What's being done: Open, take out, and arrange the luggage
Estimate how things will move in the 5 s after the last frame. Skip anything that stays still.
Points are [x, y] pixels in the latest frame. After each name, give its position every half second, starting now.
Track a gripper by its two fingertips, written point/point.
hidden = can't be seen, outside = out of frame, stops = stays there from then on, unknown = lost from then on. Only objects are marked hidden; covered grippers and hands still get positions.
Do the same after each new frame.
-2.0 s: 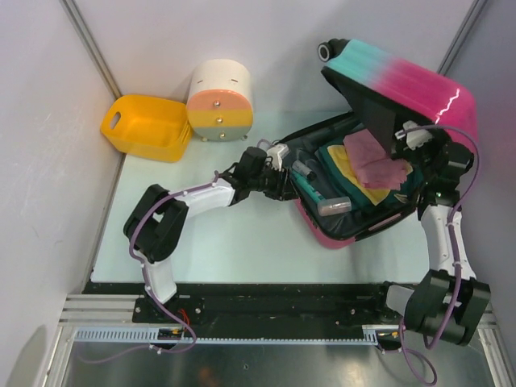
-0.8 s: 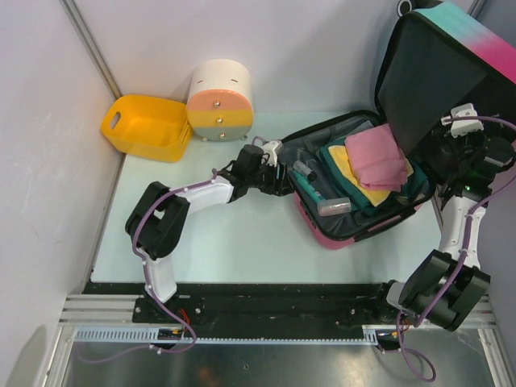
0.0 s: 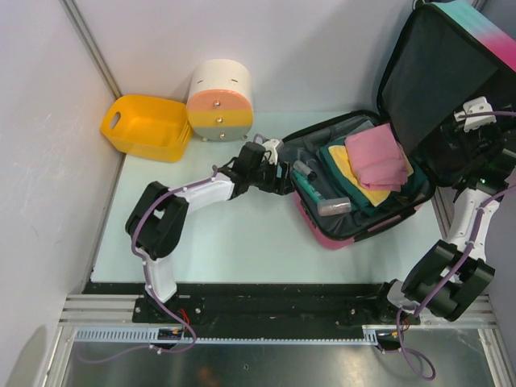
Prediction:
pink and teal suitcase: [401, 131] [401, 131] [401, 131] [399, 132] [393, 137] stops
clear pinkish bottle: [335, 206] [333, 204] [333, 204] [329, 205] [316, 210] stops
small grey bottle with black cap: [304, 170] [306, 168] [306, 168] [303, 168] [293, 171] stops
robot's left gripper: [276, 183]/[294, 188] [273, 173]/[291, 173] [277, 163]/[294, 160] [280, 166]/[280, 166] [265, 169]/[269, 167] [264, 170]/[272, 167] [251, 159]/[274, 157] [181, 149]/[202, 148] [170, 166]/[191, 172] [189, 132]/[208, 134] [207, 117]/[224, 110]
robot's right gripper: [457, 121]/[496, 107] [451, 122]/[488, 107] [449, 125]/[485, 110] [445, 128]/[479, 111] [433, 126]/[465, 109] [420, 146]/[452, 130] [398, 178]/[426, 164] [354, 189]/[375, 171] [329, 196]/[346, 179] [320, 199]/[335, 182] [344, 175]/[366, 163]

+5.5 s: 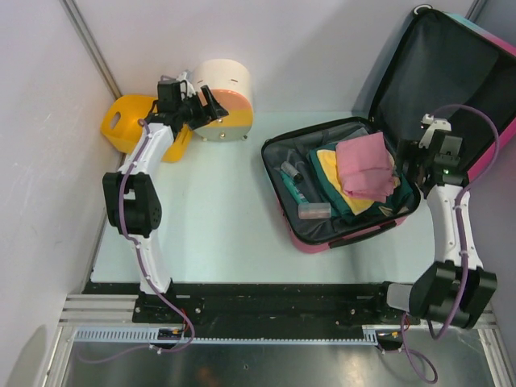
robot's left gripper: [211, 121]/[228, 113] [210, 119]/[228, 111] [209, 119]/[227, 111] [209, 121]/[226, 114] [206, 120]/[220, 113] [211, 110]/[221, 104] [216, 103]/[222, 98] [219, 106]/[224, 102] [221, 109]/[224, 107] [221, 124]/[223, 122] [216, 136]/[229, 124]
robot's right gripper: [399, 167]/[430, 170] [406, 159]/[434, 165] [397, 155]/[422, 161] [390, 140]/[412, 146] [399, 135]/[426, 141] [400, 137]/[433, 139] [387, 143]/[419, 141] [381, 143]/[413, 139] [373, 143]/[404, 138] [359, 144]/[388, 135] [335, 151]/[360, 135]

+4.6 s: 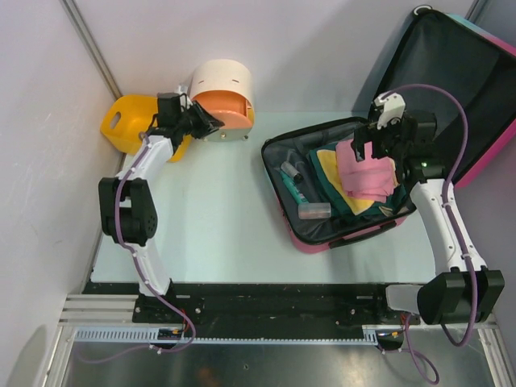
clear pinkish bottle: [314, 210] [314, 210] [314, 210] [314, 211] [298, 171] [282, 131] [252, 99] [220, 93] [217, 110] stops
robot's left gripper: [221, 126]/[223, 124] [213, 137]/[228, 124] [201, 141]/[219, 139] [184, 145]/[201, 143] [177, 145]/[194, 141] [176, 146]/[193, 141] [174, 148]/[191, 143] [170, 150]/[188, 144] [169, 149]/[186, 143] [168, 139]/[184, 133] [197, 130]/[204, 128]
robot's right gripper: [352, 144]/[381, 134] [327, 157]/[349, 138] [304, 199]/[313, 176] [310, 221]/[312, 202] [310, 216]/[311, 203] [298, 174]/[302, 161] [239, 84]/[247, 69] [215, 98]/[222, 84] [210, 103]/[223, 77] [221, 91]/[237, 69] [254, 103]/[272, 84]

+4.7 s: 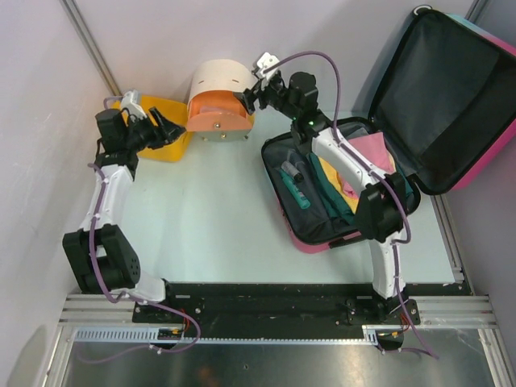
robot's left gripper: [174, 132]/[185, 128] [206, 125]/[213, 122] [211, 103]/[218, 99] [197, 122]/[217, 123] [214, 146]/[224, 140] [222, 132]/[229, 128] [222, 135]/[227, 132] [220, 132]/[226, 129] [221, 132]/[226, 129] [222, 133]/[224, 131] [222, 137]/[224, 135]
robot's right gripper: [234, 94]/[251, 73] [279, 102]/[299, 85] [299, 109]/[320, 92] [306, 114]/[331, 96] [314, 121]/[339, 106] [321, 122]/[348, 108] stops

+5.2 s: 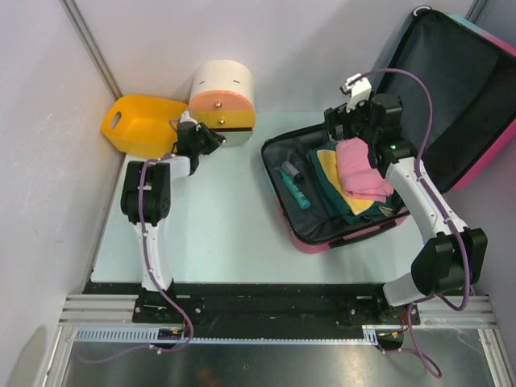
small grey bottle with black cap: [292, 172] [292, 172] [292, 172] [292, 172] [292, 172] [292, 172] [292, 172] [293, 172] [292, 171] [290, 164] [270, 135]
robot's left gripper: [222, 140]/[224, 138] [221, 154]/[223, 152] [216, 169]/[227, 160] [192, 164]/[205, 157] [178, 175]/[191, 165] [177, 175]/[189, 165] [176, 173]/[188, 163] [175, 173]/[187, 164] [173, 174]/[185, 164] [171, 173]/[184, 163] [168, 173]/[181, 163]
robot's right gripper: [324, 124]/[349, 110] [321, 128]/[346, 114] [305, 144]/[325, 127] [286, 163]/[296, 151] [289, 173]/[297, 164] [290, 176]/[297, 167] [292, 171]/[295, 167] [291, 161]/[297, 153] [289, 176]/[296, 169] [288, 174]/[293, 169] [279, 134]/[283, 127]

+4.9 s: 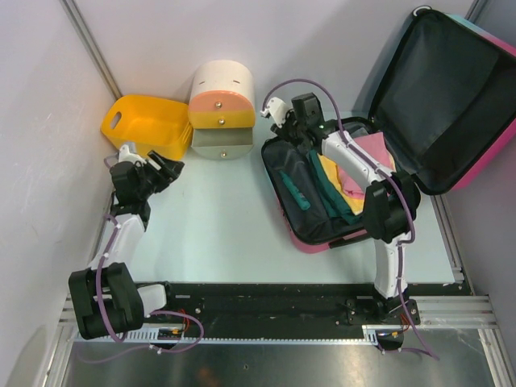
small grey bottle with black cap: [281, 134] [221, 139] hidden [226, 139] [226, 135] hidden hidden hidden hidden hidden hidden
robot's left gripper: [169, 173]/[181, 163] [165, 173]/[177, 163] [162, 172]/[177, 162] [195, 164]/[195, 164] [216, 145]/[216, 145] [218, 135]/[218, 135] [219, 131]/[220, 131] [203, 120]/[225, 122] [230, 148]/[242, 145] [223, 127]/[230, 119] [222, 123]/[228, 115]
robot's right gripper: [284, 139]/[289, 132] [237, 133]/[238, 125] [226, 144]/[227, 123] [240, 132]/[246, 107] [310, 119]/[328, 98] [320, 126]/[339, 106] [316, 131]/[335, 110] [313, 130]/[332, 108] [314, 136]/[333, 115] [324, 135]/[344, 115] [325, 136]/[344, 116]

